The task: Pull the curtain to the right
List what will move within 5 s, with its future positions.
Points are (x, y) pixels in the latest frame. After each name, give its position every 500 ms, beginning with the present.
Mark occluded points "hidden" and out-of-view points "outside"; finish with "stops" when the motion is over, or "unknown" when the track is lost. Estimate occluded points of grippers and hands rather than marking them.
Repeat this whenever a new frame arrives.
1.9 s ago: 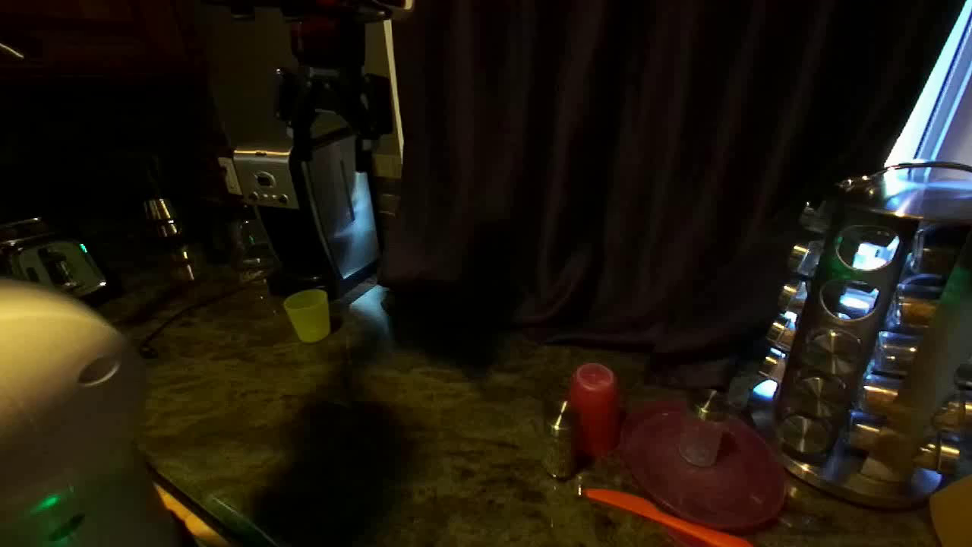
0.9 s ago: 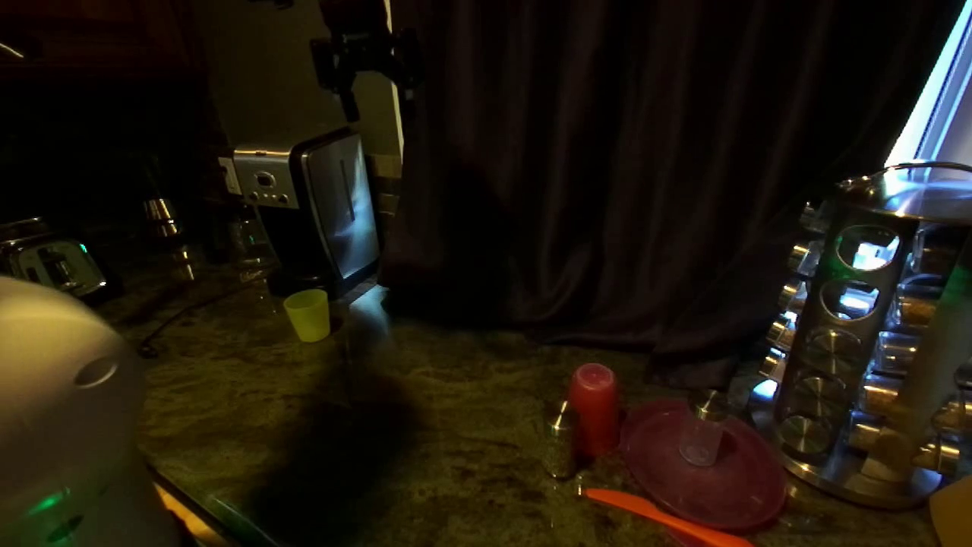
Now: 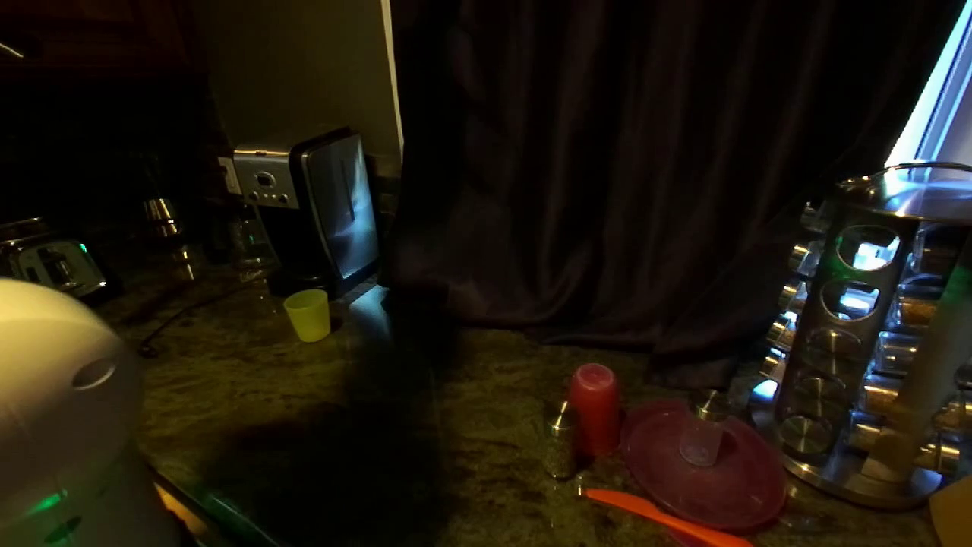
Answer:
dark purple curtain: (635, 172) (635, 172) (635, 172) (635, 172) (637, 172) (644, 173) (664, 175) stops

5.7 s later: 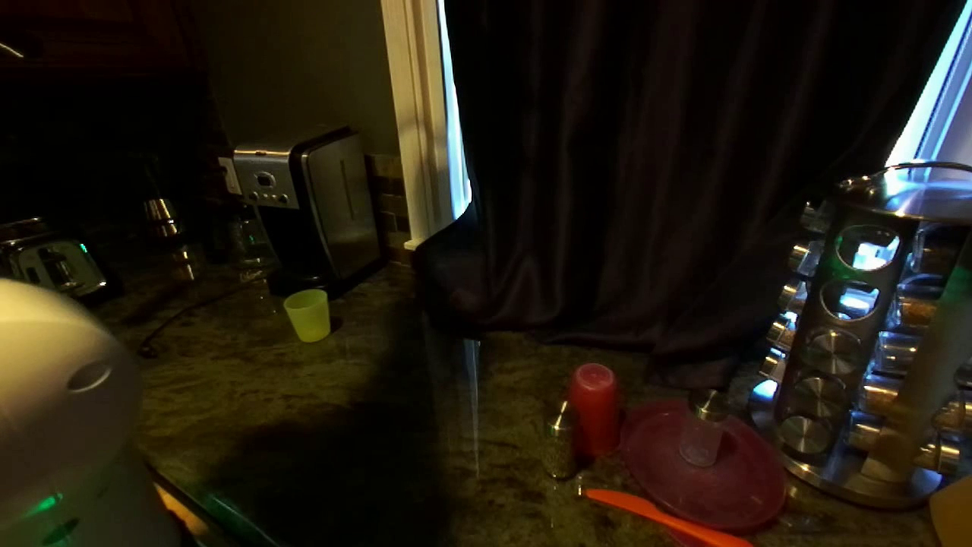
dark purple curtain: (658, 173) (658, 173) (656, 173) (673, 175) (704, 184) (746, 197) (768, 202) (767, 201) (779, 202) (802, 206) (822, 205)

